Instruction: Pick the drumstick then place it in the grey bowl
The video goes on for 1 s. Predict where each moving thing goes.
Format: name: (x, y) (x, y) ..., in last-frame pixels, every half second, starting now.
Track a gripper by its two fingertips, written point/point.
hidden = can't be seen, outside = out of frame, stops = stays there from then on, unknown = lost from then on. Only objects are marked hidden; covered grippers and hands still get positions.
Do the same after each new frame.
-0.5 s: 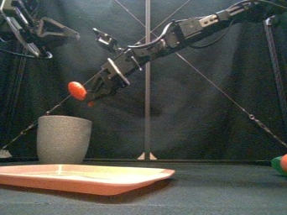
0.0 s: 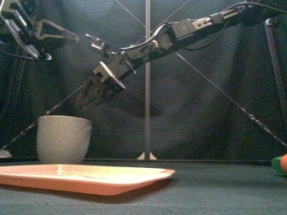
robot's right gripper: (90, 72)/(98, 77) (123, 45)/(128, 56) (161, 30)/(161, 44)

